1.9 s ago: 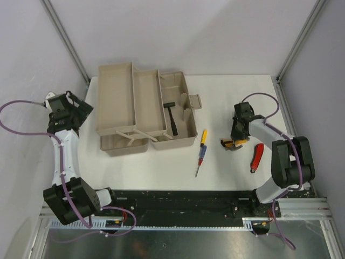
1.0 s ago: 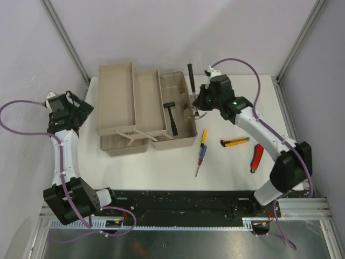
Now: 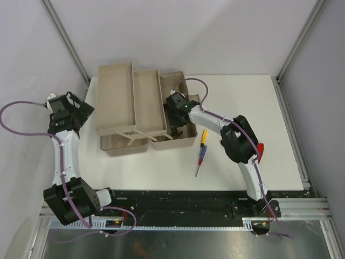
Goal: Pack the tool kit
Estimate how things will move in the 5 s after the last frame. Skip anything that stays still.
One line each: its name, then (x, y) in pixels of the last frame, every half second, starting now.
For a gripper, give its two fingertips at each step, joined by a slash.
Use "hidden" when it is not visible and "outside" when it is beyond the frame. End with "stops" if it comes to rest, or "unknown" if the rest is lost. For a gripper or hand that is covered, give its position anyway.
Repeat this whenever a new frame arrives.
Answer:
robot's left gripper: (79, 124)/(90, 109) (81, 123)/(92, 108) (81, 117)/(93, 103) (88, 95)/(105, 85) (113, 87)/(132, 84) (122, 88)/(142, 88) (121, 88)/(141, 87) (117, 87)/(137, 86) stops
robot's right gripper: (174, 126)/(174, 126) (172, 124)/(180, 124) (201, 118)/(211, 121) (232, 136)/(239, 142) (238, 140)/(243, 147) (238, 136)/(242, 141) (237, 133)/(241, 139) (238, 131)/(241, 137) (240, 130)/(243, 136) (239, 132)/(242, 139) (235, 133)/(240, 144)

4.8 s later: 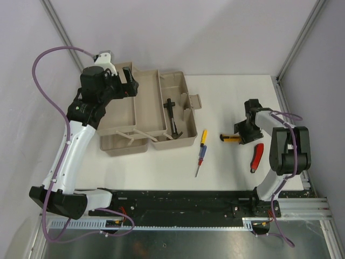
yellow utility knife: (234, 138) (232, 136) (229, 130) (218, 115) (203, 107) (189, 105) (164, 107) (149, 110) stops
red utility knife: (257, 158) (257, 158) (257, 158) (257, 158) (257, 158) (257, 158) (257, 158) (257, 158) (257, 158) (255, 155) (240, 142)
robot's left gripper: (117, 85)/(137, 83) (118, 85)/(138, 84) (146, 89)/(163, 93) (190, 117)/(203, 122) (200, 118)/(212, 121) (200, 115)/(202, 116) (153, 108)/(156, 107) (148, 113)/(156, 110) (144, 110)/(161, 106) (148, 96)/(166, 92) (172, 100)/(188, 102)
robot's right gripper: (236, 134)/(241, 143) (236, 135)/(239, 141) (232, 129)/(233, 132) (221, 110)/(223, 113) (204, 107)/(206, 109) (201, 103)/(208, 108) (235, 106)/(246, 116) (254, 133)/(265, 143) (255, 149)/(267, 160) (252, 153)/(257, 157) (238, 144)/(243, 148)

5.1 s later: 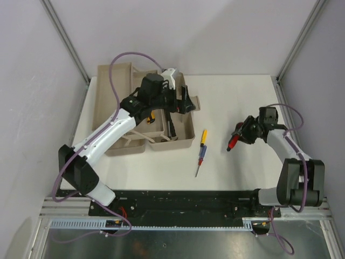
red utility knife: (235, 137) (218, 115) (213, 109) (202, 105) (172, 92) hidden (155, 101) stops
robot's left gripper: (179, 104)/(195, 107) (202, 120)/(217, 126) (205, 118)/(215, 123) (205, 119)/(206, 119) (162, 101)/(164, 101) (152, 104)/(154, 104) (152, 106)/(156, 105) (148, 104)/(161, 101) (184, 113)/(201, 121) (201, 144)/(212, 153) (200, 156)/(210, 165)
robot's right gripper: (233, 134)/(237, 138) (215, 114)/(218, 118) (210, 108)/(213, 112) (207, 105)/(214, 114) (215, 102)/(224, 112) (215, 108)/(224, 118) (218, 110)/(227, 120) (218, 110)/(227, 120) (219, 113)/(229, 123) (234, 117)/(244, 129) (235, 123)/(245, 135)

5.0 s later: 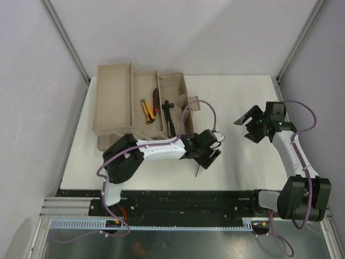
blue and red screwdriver: (201, 160) (203, 161) (197, 153) (172, 115) (130, 99) (122, 97) (119, 100) (117, 101) stops
yellow screwdriver: hidden (203, 142) hidden (203, 142) (203, 142) (203, 142) (203, 142) (203, 142) (204, 142) (212, 121) (203, 107)
robot's left gripper: (200, 156)/(209, 165) (202, 160)/(206, 163) (204, 157)/(204, 157) (169, 105)/(169, 105) (120, 91)/(120, 91) (124, 100)/(125, 99) (114, 99)/(127, 96) (102, 88)/(121, 83) (108, 88)/(128, 83) (140, 89)/(157, 90) (185, 103)/(196, 106)
robot's right gripper: (235, 123)/(245, 135) (235, 124)/(245, 136) (235, 125)/(245, 137) (223, 126)/(233, 136) (215, 127)/(226, 136) (208, 133)/(219, 140) (201, 133)/(212, 137) (203, 135)/(209, 136) (205, 135)/(207, 135) (213, 112)/(215, 113) (204, 95)/(205, 96)

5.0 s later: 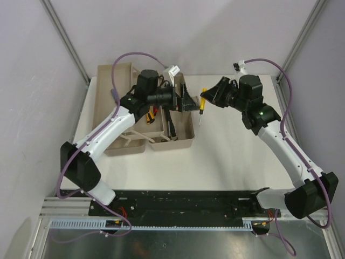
claw hammer with black grip: (169, 122) (169, 122) (169, 122) (169, 122) (162, 125) (156, 128) stops
yellow utility knife: (148, 112) (148, 112) (148, 112) (148, 112) (140, 113) (134, 115) stops
red utility knife: (156, 102) (156, 102) (156, 102) (156, 102) (149, 105) (144, 107) stops
blue and red screwdriver: (118, 103) hidden hidden (118, 102) (110, 102) (100, 102) (95, 104) (90, 105) stops
yellow screwdriver: (202, 106) (188, 102) (166, 99) (133, 92) (114, 93) (100, 90) (91, 96) (106, 102) (116, 104) stops
beige cantilever toolbox: (144, 110) (144, 110) (144, 110) (144, 110) (136, 111) (130, 112) stops
small black mallet: (170, 119) (170, 119) (170, 119) (170, 119) (164, 122) (158, 125) stops
robot's left gripper: (188, 104)/(199, 107) (201, 104)/(203, 104) (187, 102)/(187, 102) (135, 93)/(136, 93) (112, 97)/(112, 97) (99, 88)/(99, 88) (92, 99)/(92, 99) (101, 104)/(110, 101) (78, 98)/(95, 90) (64, 101)/(81, 90) (66, 103)/(83, 92)
robot's right gripper: (203, 94)/(204, 95) (199, 91)/(201, 92) (204, 89)/(217, 93) (209, 96)/(222, 102) (209, 101)/(221, 106) (208, 102)/(219, 108) (207, 104)/(218, 109) (205, 105)/(216, 110) (180, 119)/(193, 119) (174, 125)/(182, 124) (177, 128)/(180, 128)

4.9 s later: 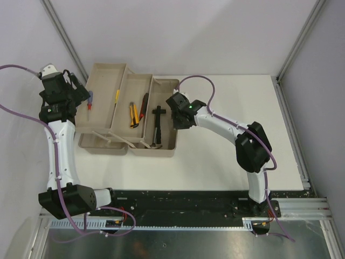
claw hammer with black grip: (156, 128) (163, 125) (187, 123) (188, 123) (188, 123) (188, 123) (188, 123) (187, 124) stops
yellow utility knife: (134, 115) (142, 114) (168, 111) (169, 111) (169, 111) (169, 110) (171, 110) (174, 109) (176, 108) (180, 108) hidden
red utility knife: (144, 107) (150, 105) (177, 102) (177, 102) (177, 102) (178, 102) (179, 101) (183, 100) (185, 100) (189, 101) (191, 102)
blue and red screwdriver: (89, 105) (97, 109) (127, 101) (141, 98) (143, 97) (141, 98) (143, 97) (156, 93) (163, 92) (170, 92) (176, 93)
yellow screwdriver: (116, 104) (123, 104) (146, 98) (152, 98) (153, 98) (153, 98) (157, 97) (165, 94) (172, 94) (179, 95) (184, 96)
beige cantilever toolbox: (130, 112) (138, 111) (163, 108) (164, 108) (164, 108) (164, 108) (164, 107) (163, 105) (163, 103) (166, 101) (171, 100)
small black mallet: (158, 125) (165, 121) (189, 120) (190, 120) (190, 120) (190, 120) (190, 120) (189, 121) (188, 122) hidden hidden
robot's left gripper: (65, 103)/(82, 92) (69, 102)/(86, 91) (77, 110)/(93, 99) (104, 136)/(117, 127) (116, 132)/(120, 130) (119, 129)/(119, 129) (118, 124)/(118, 124) (115, 111)/(115, 111) (120, 102)/(120, 102) (132, 97)/(132, 97) (146, 95)/(146, 95)
robot's right gripper: (177, 128)/(181, 128) (189, 122)/(189, 122) (213, 123)/(214, 123) (211, 123)/(219, 126) (212, 114)/(220, 117) (212, 114)/(220, 118) (214, 112)/(222, 117) (225, 110)/(232, 114) (236, 116)/(242, 121) (225, 127)/(230, 131) (216, 129)/(220, 134)

